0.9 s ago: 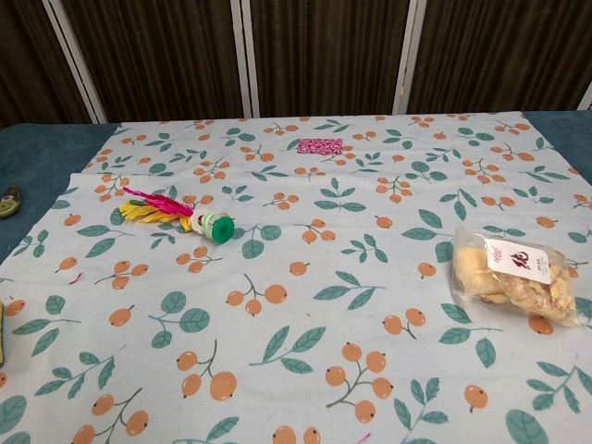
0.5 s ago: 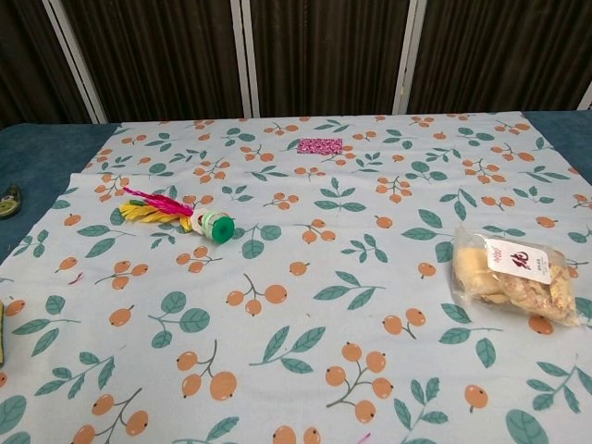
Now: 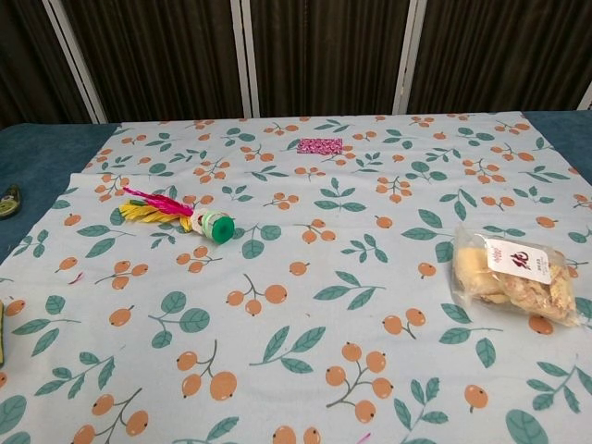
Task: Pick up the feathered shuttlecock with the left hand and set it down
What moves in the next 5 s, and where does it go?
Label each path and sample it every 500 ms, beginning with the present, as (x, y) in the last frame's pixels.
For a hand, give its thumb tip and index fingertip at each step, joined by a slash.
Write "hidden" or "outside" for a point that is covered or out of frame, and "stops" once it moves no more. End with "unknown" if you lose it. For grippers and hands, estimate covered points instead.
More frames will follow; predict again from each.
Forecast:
feathered shuttlecock: (179, 214) (179, 214) (179, 214) (180, 214) (180, 214) (181, 211) (179, 192) (154, 139) (124, 130) (126, 170) (138, 194)
left robot hand: outside outside (51, 177)/(62, 155) (107, 193)/(116, 177) (130, 195)/(135, 186) (143, 192)/(147, 187) (148, 162)/(152, 156) (139, 99)/(146, 93) (118, 91)/(126, 87) (120, 133)/(127, 128) (133, 162)/(141, 152)

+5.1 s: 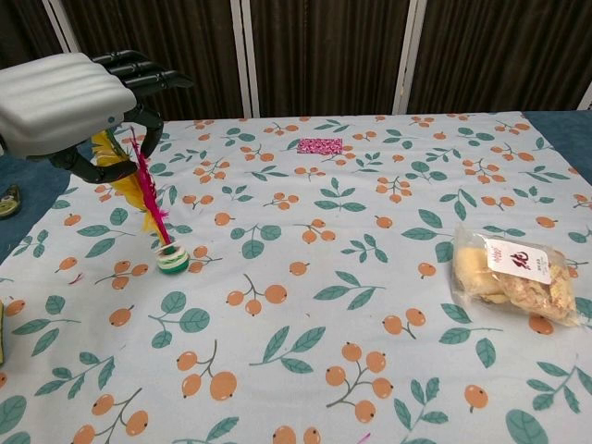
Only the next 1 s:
feathered shuttlecock: (141, 198) (143, 205) (145, 216)
left robot hand: (136, 166)/(144, 155) (135, 145)/(190, 78) outside

